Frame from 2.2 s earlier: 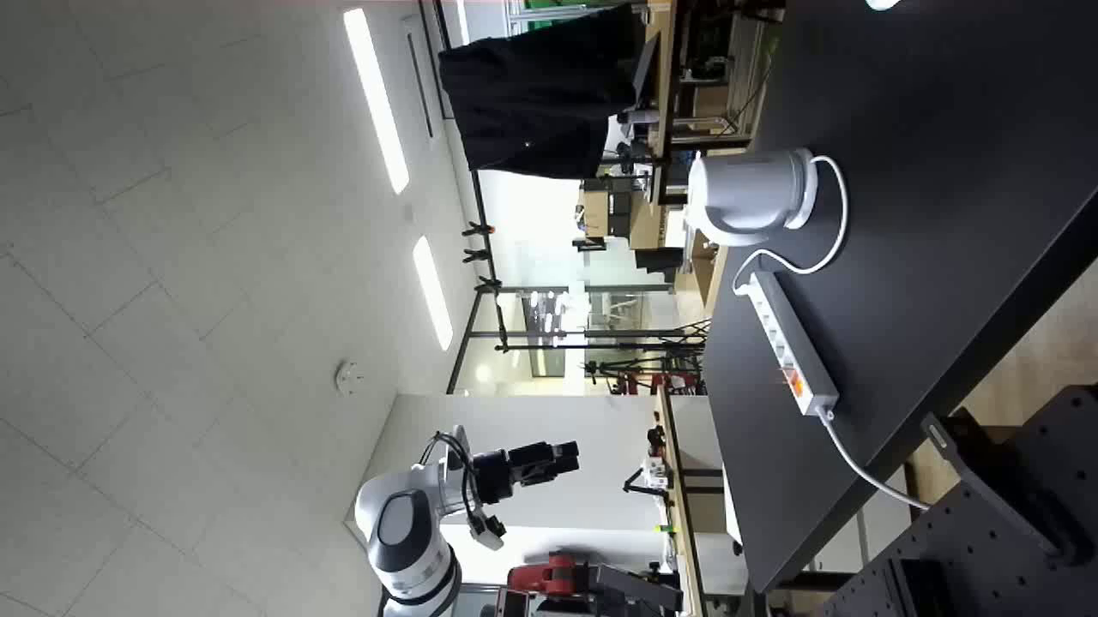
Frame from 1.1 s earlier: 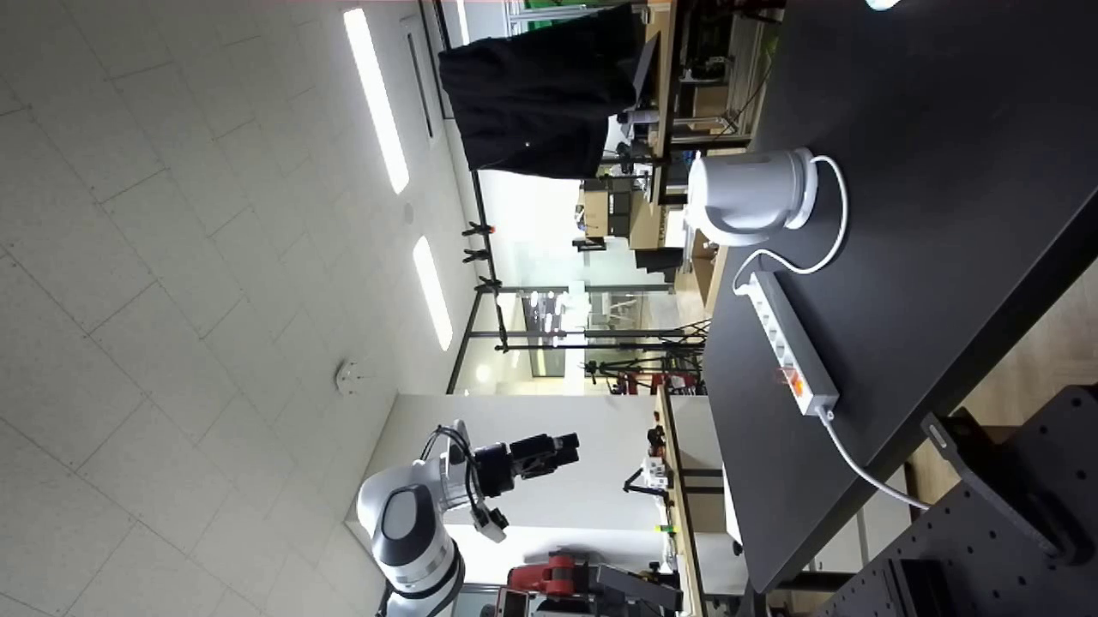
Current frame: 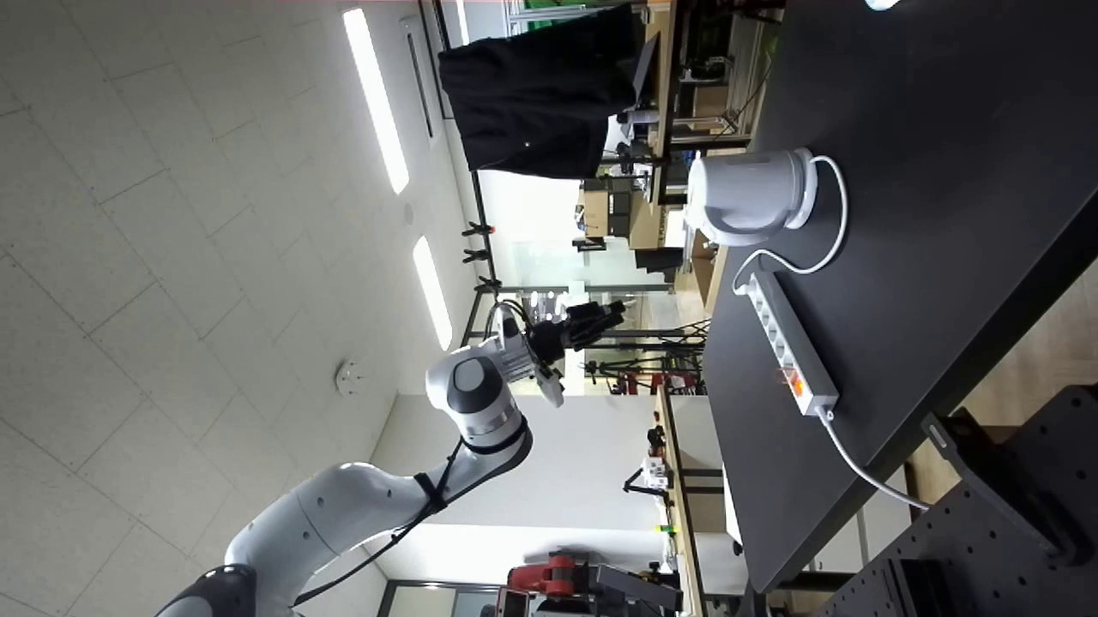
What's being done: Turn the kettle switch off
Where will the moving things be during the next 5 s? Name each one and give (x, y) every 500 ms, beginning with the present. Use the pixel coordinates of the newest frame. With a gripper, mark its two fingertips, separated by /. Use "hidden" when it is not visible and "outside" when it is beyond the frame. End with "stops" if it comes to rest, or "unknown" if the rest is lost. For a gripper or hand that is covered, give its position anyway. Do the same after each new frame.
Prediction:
gripper: (621, 306)/(620, 318) (628, 293)/(628, 293) (629, 293)/(629, 293) (634, 280)/(634, 280) (634, 245)/(634, 245) (657, 240)/(657, 240) (680, 244)/(680, 244) (695, 240)/(695, 240) (700, 234)/(700, 235) (699, 227)/(699, 227) (705, 226)/(705, 226)

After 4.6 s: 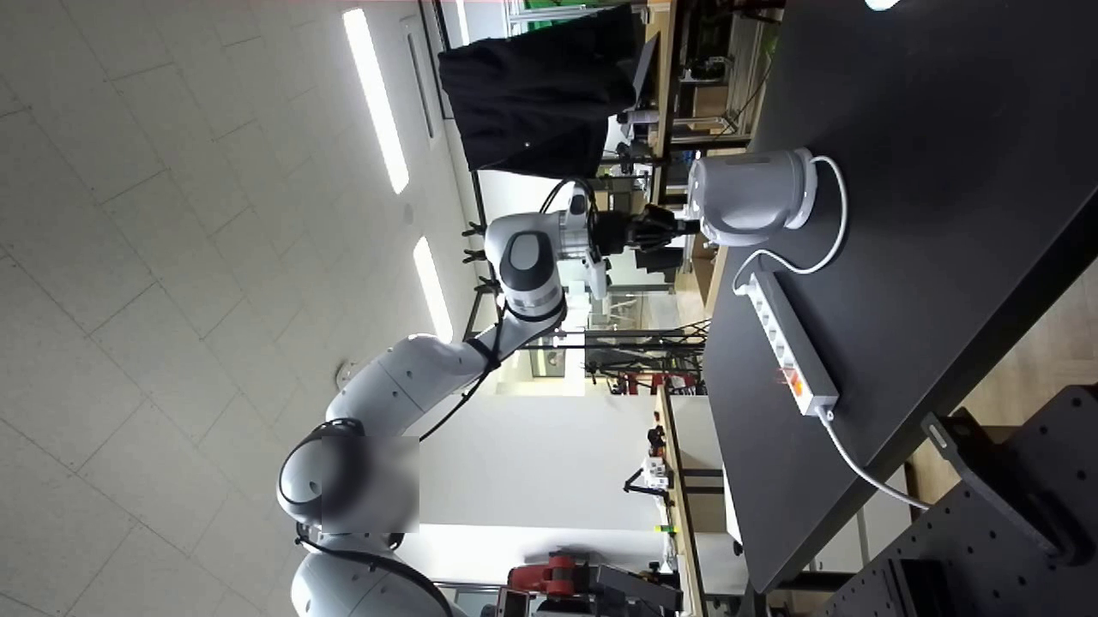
gripper: (700, 225)/(700, 225) (705, 227)/(705, 227) (702, 226)/(702, 226) (689, 235)/(689, 236) (674, 227)/(674, 227) (683, 237)/(683, 237) (686, 241)/(686, 241) (694, 235)/(694, 235) stops

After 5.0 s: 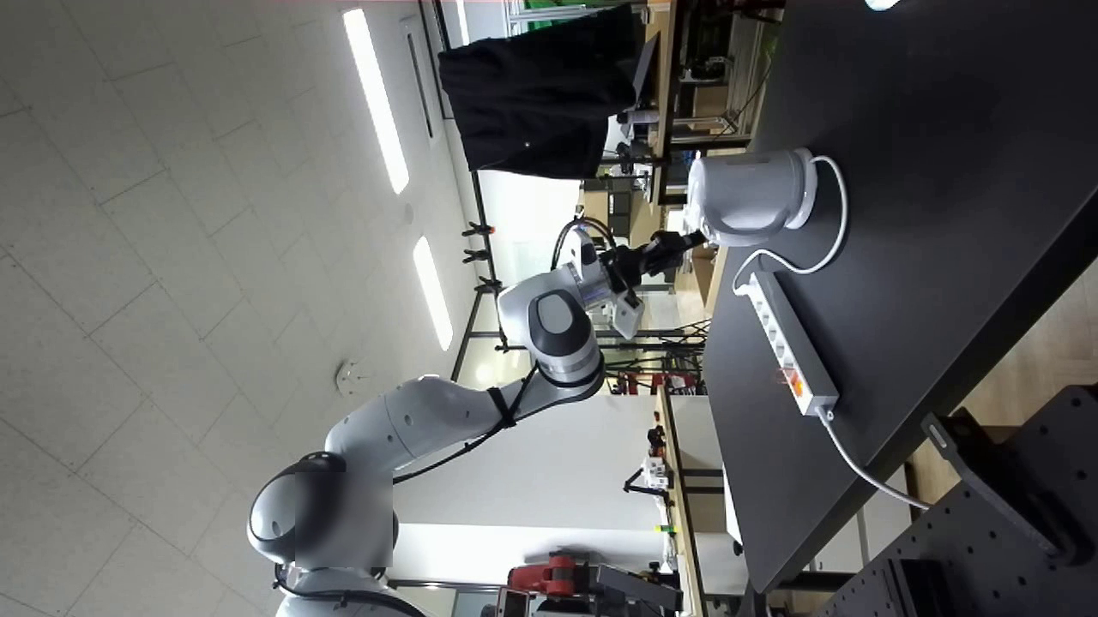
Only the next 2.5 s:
gripper: (702, 235)/(702, 236) (711, 239)/(711, 239) (715, 241)/(714, 241) (752, 249)/(752, 249) (727, 266)/(727, 266) (673, 274)/(672, 286)

